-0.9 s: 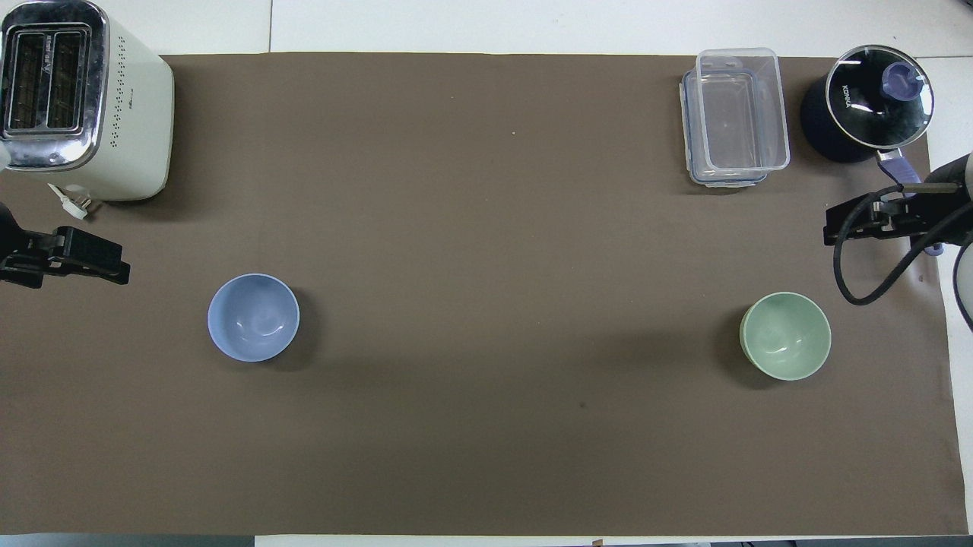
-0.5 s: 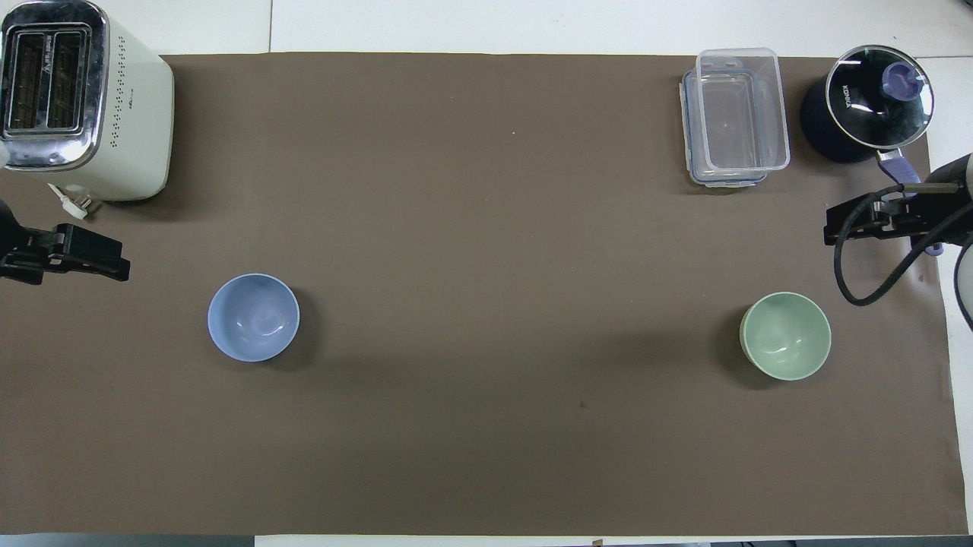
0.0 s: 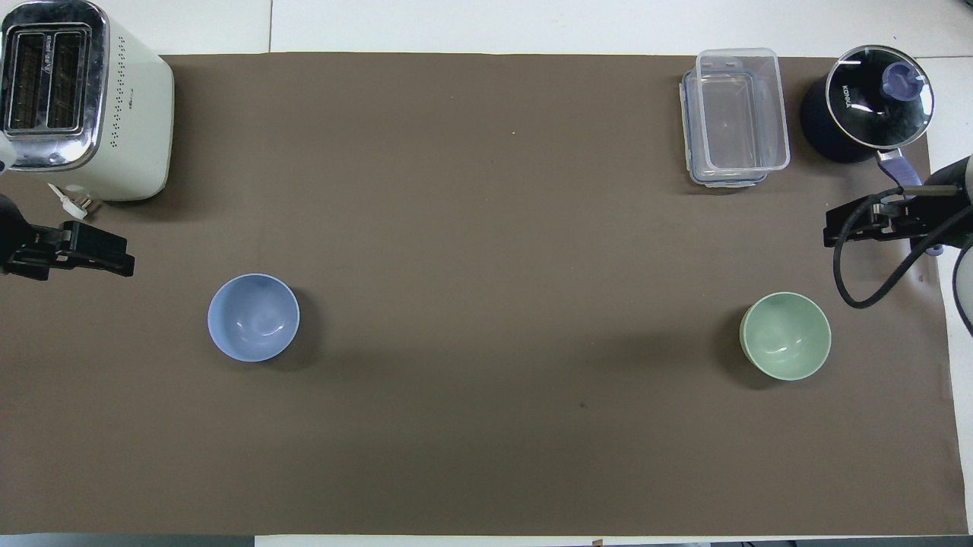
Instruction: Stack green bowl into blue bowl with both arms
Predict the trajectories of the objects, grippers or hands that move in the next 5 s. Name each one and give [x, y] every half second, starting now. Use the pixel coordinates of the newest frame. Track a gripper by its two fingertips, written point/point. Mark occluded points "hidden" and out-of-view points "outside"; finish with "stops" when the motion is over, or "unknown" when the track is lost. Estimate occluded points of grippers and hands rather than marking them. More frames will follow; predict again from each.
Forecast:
blue bowl: [254, 318] [254, 318] [254, 318] [254, 318] [255, 321] [331, 283] [455, 303] [494, 323] stops
green bowl: [786, 336] [786, 336] [786, 336] [786, 336] [786, 336] [788, 335] [775, 309] [681, 291] [584, 294] [525, 303] [499, 312]
robot's left gripper: [124, 265]/[42, 269] [199, 277]/[136, 280] [235, 309]/[179, 307] [237, 320]/[192, 317] [219, 323]/[217, 323] [253, 273]/[251, 273] [443, 310]/[441, 310] [455, 328]/[453, 329] [460, 311]/[418, 318] [301, 241]/[239, 251] [176, 250]/[104, 250]
robot's right gripper: [912, 240]/[830, 237] [905, 258]/[830, 252] [891, 302]/[828, 303] [858, 324]/[801, 329] [844, 333]/[806, 335] [825, 333]/[822, 333] [827, 306]/[824, 306] [727, 283]/[724, 283] [620, 287]/[617, 287] [559, 296]/[556, 296] [544, 305]/[541, 306]

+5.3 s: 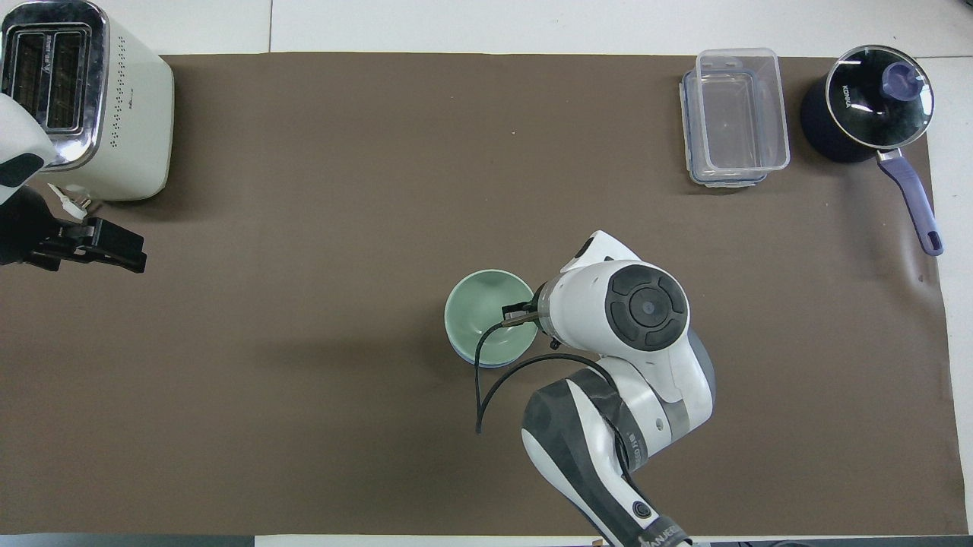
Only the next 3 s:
robot's left gripper: [135, 261]/[53, 260] [136, 262]/[54, 260] [132, 260]/[50, 258] [121, 261]/[38, 260] [116, 259]/[31, 257] [102, 261]/[14, 261] [103, 260]/[16, 261]
robot's right gripper: [534, 308]/[531, 308] [528, 312]/[525, 313] [548, 309]/[514, 316] [655, 303]/[593, 304] [771, 275]/[706, 266] [854, 248]/[780, 239] [892, 232]/[811, 223]

